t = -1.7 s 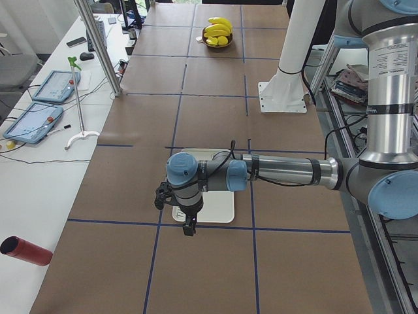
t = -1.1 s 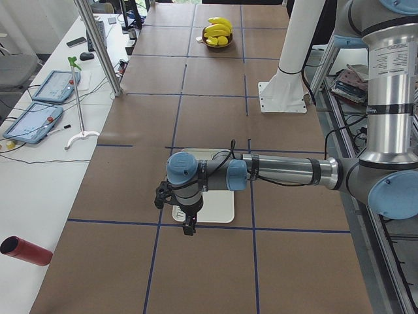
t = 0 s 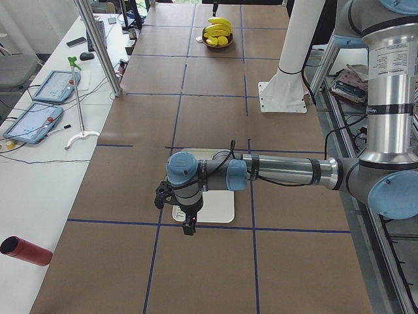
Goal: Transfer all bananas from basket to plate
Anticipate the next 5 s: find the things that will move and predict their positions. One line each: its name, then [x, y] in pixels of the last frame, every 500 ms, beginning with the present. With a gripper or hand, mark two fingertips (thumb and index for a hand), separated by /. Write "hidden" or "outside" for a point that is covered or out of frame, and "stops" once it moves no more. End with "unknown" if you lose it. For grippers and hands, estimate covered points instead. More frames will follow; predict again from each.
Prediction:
yellow banana: [221, 22] [221, 22] [221, 22] [221, 22] [221, 21] [219, 19] [216, 17] [210, 23] [203, 37] [200, 55] hidden
robot's left gripper: [193, 231]/[198, 208] [193, 231]/[198, 208] [193, 231]/[198, 208] [193, 231]/[198, 208] [193, 231]/[198, 208] [193, 231]/[198, 208] [191, 228]/[197, 205] [172, 213]/[181, 192] [162, 183]/[169, 163] [176, 138]/[179, 121] [183, 103]/[183, 87]
robot's right gripper: [214, 18]/[215, 12] [216, 24]/[218, 17] [219, 24]/[220, 18] [220, 25]/[221, 20] [220, 25]/[220, 21] [221, 19]/[221, 15] [217, 15]/[217, 12] [207, 26]/[207, 24] [202, 39]/[202, 37] [198, 56]/[198, 55] [196, 72]/[197, 72]

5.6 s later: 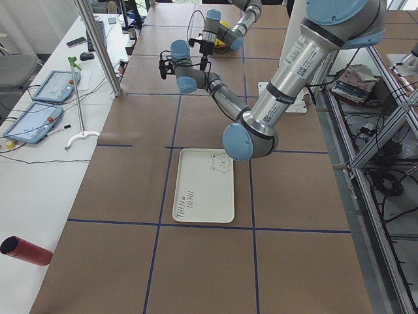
yellow banana: hidden hidden [204, 81] [204, 81] [204, 81] [204, 81] [204, 81] [200, 90] [193, 104] [187, 121] [192, 159]
robot's left gripper: [183, 90]/[182, 74] [189, 88]/[187, 73] [191, 86]/[190, 73] [192, 85]/[190, 73] [193, 85]/[191, 75] [193, 85]/[192, 77] [193, 84]/[192, 78] [192, 84]/[192, 78] [186, 94]/[185, 89] [173, 124]/[171, 118] [178, 164]/[176, 158]
robot's right gripper: [199, 80]/[199, 80] [200, 81]/[201, 81] [201, 81]/[201, 81] [201, 81]/[201, 82] [201, 81]/[201, 81] [201, 81]/[201, 82] [200, 81]/[201, 82] [200, 78]/[202, 79] [195, 75]/[198, 75] [188, 67]/[192, 64] [192, 49]/[195, 43]

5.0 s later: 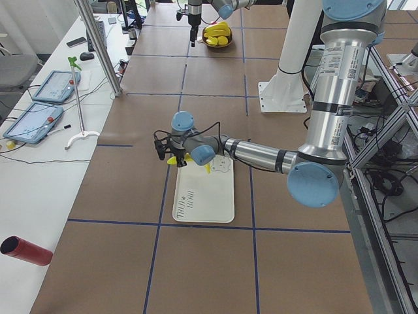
yellow banana: [192, 160] [198, 180] [203, 199] [204, 203] stops
robot's left gripper: [178, 166]/[176, 160] [191, 193]/[189, 186] [192, 203]/[190, 196] [188, 207]/[185, 192] [183, 195]/[180, 176] [180, 189]/[178, 170] stops
robot's right gripper: [193, 48]/[195, 42] [196, 35]/[196, 27] [197, 32]/[196, 24] [197, 31]/[196, 23] [207, 25]/[205, 17] [213, 26]/[211, 19] [215, 31]/[215, 24] [219, 30]/[219, 24] [221, 31]/[220, 25] [221, 32]/[221, 26] [221, 32]/[221, 29]

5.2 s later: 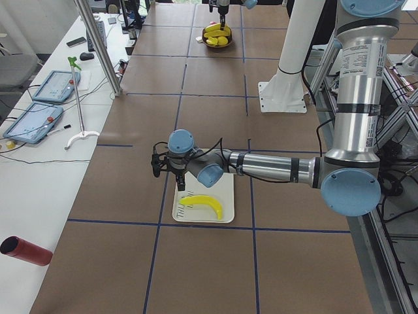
yellow banana: [218, 28] [215, 24] [211, 19] [205, 24] [197, 40] [194, 56] hidden hidden hidden [199, 78] [199, 78]
hand on the left: outside outside outside outside outside outside outside outside outside [20, 20]/[20, 24] [13, 38]/[15, 42]
hand on the right: outside outside outside outside outside outside outside outside outside [54, 14]/[55, 18] [47, 24]/[50, 28]
robot's left gripper: [180, 188]/[178, 169] [180, 188]/[178, 169] [180, 186]/[177, 168] [175, 174]/[173, 156] [176, 136]/[173, 119] [181, 105]/[178, 89] [183, 88]/[179, 73] [189, 83]/[185, 67] [192, 84]/[188, 69] [192, 83]/[189, 72] [192, 83]/[189, 73]
robot's right gripper: [221, 32]/[221, 28] [222, 27]/[221, 24] [218, 18]/[217, 15] [207, 26]/[206, 24] [198, 44]/[199, 42] [194, 59]/[194, 58] [196, 73]/[197, 73] [201, 80]/[201, 80] stops

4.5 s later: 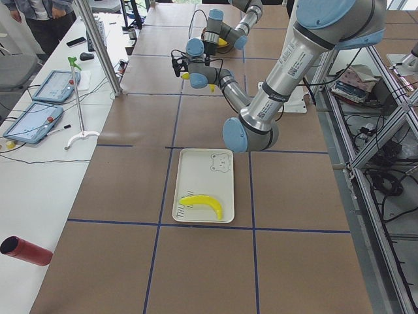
yellow banana: [199, 78] [199, 78] [199, 78] [199, 79] [196, 84] [188, 108] [196, 146] [200, 169] [201, 182] [201, 190] [201, 190]
hand on the left: [20, 18]/[20, 22] [14, 37]/[15, 41] [23, 44]/[25, 48] [33, 51]/[36, 55] [38, 63]/[41, 66] [17, 54]/[21, 57] [11, 54]/[14, 57] [7, 53]/[11, 57] stops
hand on the right: [54, 13]/[55, 18] [47, 24]/[50, 28] [38, 35]/[42, 39] [33, 47]/[37, 52] [36, 59]/[41, 63] [12, 49]/[16, 52] [8, 49]/[12, 53] stops
robot's left gripper: [192, 83]/[189, 72] [192, 83]/[189, 73] [191, 81]/[189, 75] [191, 82]/[189, 76] [188, 87]/[186, 81] [179, 113]/[176, 107] [183, 152]/[180, 146] [192, 181]/[189, 175] [191, 193]/[188, 187] [190, 196]/[186, 187] [185, 194]/[178, 178]
robot's right gripper: [202, 80]/[202, 80] [202, 81]/[203, 80] [202, 81]/[203, 80] [202, 79]/[203, 79] [198, 76]/[199, 75] [193, 68]/[196, 64] [195, 55]/[196, 47] [194, 50]/[195, 41] stops

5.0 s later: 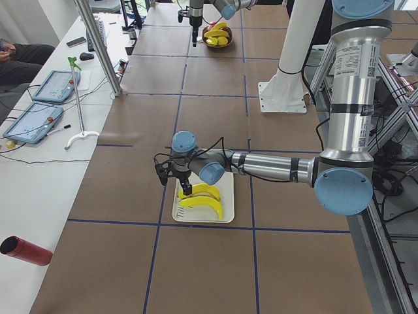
yellow banana: [217, 33] [217, 33] [217, 33] [217, 33] [217, 33] [217, 32] [217, 28] [217, 24] [211, 33] [205, 41] hidden
robot's left gripper: [185, 194]/[178, 177] [184, 174]/[179, 156] [182, 165]/[178, 147] [182, 165]/[178, 147] [182, 165]/[178, 147] [182, 165]/[178, 147] [182, 165]/[178, 147] [181, 164]/[178, 146] [181, 156]/[177, 139] [181, 132]/[177, 116] [186, 109]/[180, 94]
robot's right gripper: [194, 48]/[195, 40] [198, 38]/[197, 29] [209, 31]/[208, 22] [214, 37]/[212, 27] [217, 38]/[215, 28] [218, 37]/[216, 31] [218, 36]/[216, 31] [219, 28]/[218, 23] [211, 35]/[210, 31] [200, 53]/[200, 49] [196, 72]/[197, 70]

